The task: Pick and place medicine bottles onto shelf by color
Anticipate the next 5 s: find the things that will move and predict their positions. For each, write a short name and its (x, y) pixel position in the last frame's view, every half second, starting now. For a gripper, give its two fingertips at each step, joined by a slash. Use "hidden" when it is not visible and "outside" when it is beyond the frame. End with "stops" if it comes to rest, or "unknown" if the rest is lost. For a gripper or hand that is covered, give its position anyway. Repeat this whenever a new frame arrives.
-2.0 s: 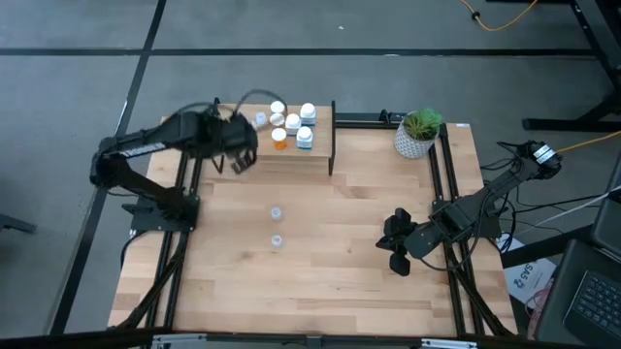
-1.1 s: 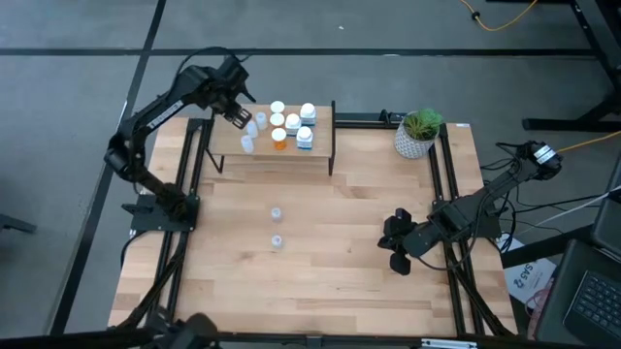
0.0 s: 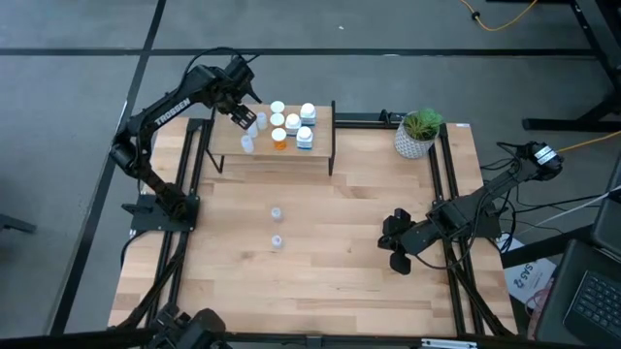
robot's left gripper: (229, 107)/(239, 115) (246, 135)/(254, 143) (251, 203)/(255, 216) (271, 201)/(272, 214) (277, 205)/(276, 218) (279, 207)/(278, 220) (278, 208)/(277, 219) (270, 204)/(271, 211) (251, 169)/(253, 177) (219, 120)/(225, 126) (224, 123)/(230, 127)

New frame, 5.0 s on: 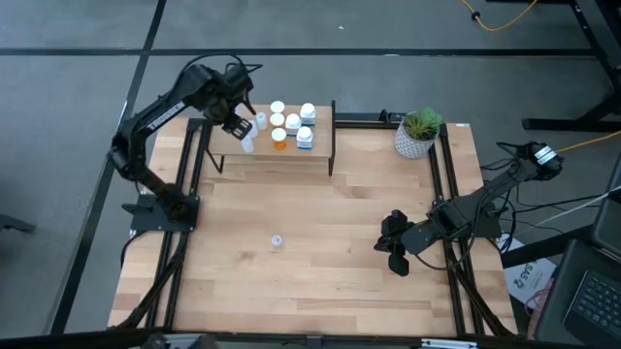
robot's left gripper: (224, 123)/(230, 127) (228, 125)/(234, 129) (230, 124)/(237, 130) (226, 122)/(236, 129) (235, 111)/(246, 118) (243, 173)/(247, 183) (274, 214)/(277, 227) (273, 228)/(276, 241) (277, 232)/(278, 245) (284, 235)/(283, 248) (283, 239)/(283, 252)

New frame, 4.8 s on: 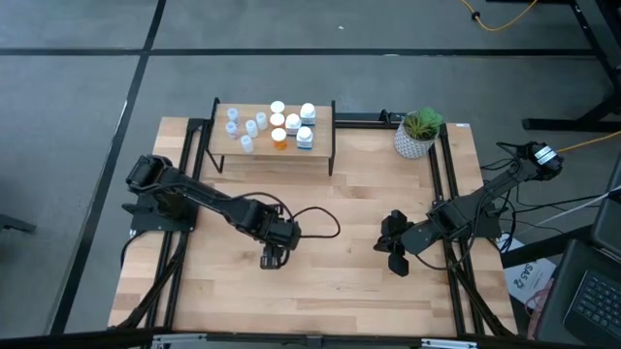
robot's left gripper: (282, 235)/(282, 249) (282, 238)/(281, 251) (278, 237)/(278, 250) (278, 237)/(277, 245) (264, 197)/(265, 205) (236, 163)/(239, 170) (223, 145)/(228, 151) (228, 141)/(233, 146) (229, 136)/(236, 144) (228, 133)/(236, 142) (233, 126)/(242, 134)

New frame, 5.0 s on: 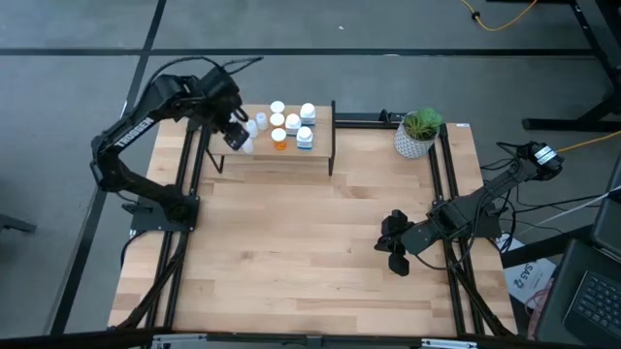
robot's left gripper: (233, 126)/(242, 134) (235, 170)/(238, 180) (243, 202)/(244, 212) (261, 210)/(259, 222) (256, 215)/(252, 228) stops
robot's right gripper: (375, 249)/(375, 248) (374, 246)/(374, 246) (371, 244)/(371, 243) (368, 241)/(368, 240) (340, 201)/(340, 200) (307, 142)/(307, 141) (270, 120)/(270, 119) (277, 120)/(277, 120) (280, 120)/(280, 120) (285, 120)/(285, 120) (291, 121)/(291, 121)

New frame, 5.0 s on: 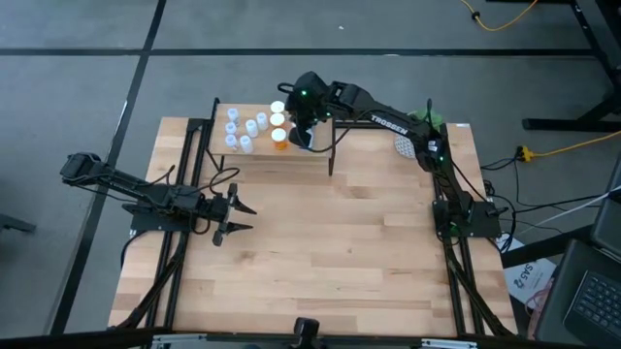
robot's right gripper: (291, 121)/(291, 121) (296, 121)/(296, 121) (301, 120)/(301, 120) (285, 120)/(285, 120) (295, 132)/(295, 131) (347, 177)/(347, 177) (364, 201)/(364, 201) (379, 209)/(379, 209) (384, 211)/(384, 210) (388, 204)/(387, 203) (388, 204)/(387, 203)

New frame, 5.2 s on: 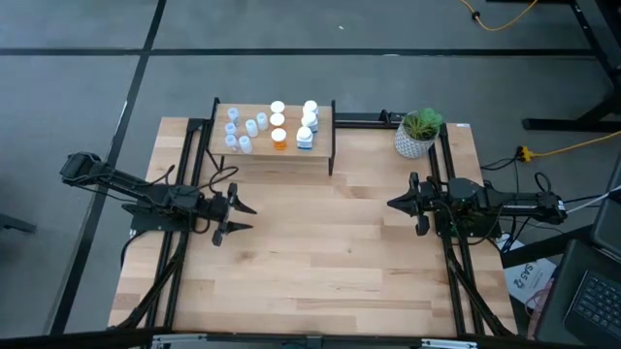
robot's left gripper: (257, 214)/(253, 227) (253, 196)/(250, 209) (241, 123)/(247, 133) (257, 118)/(259, 122) (253, 125)/(253, 125) (244, 122)/(244, 122) (239, 136)/(239, 136) stops

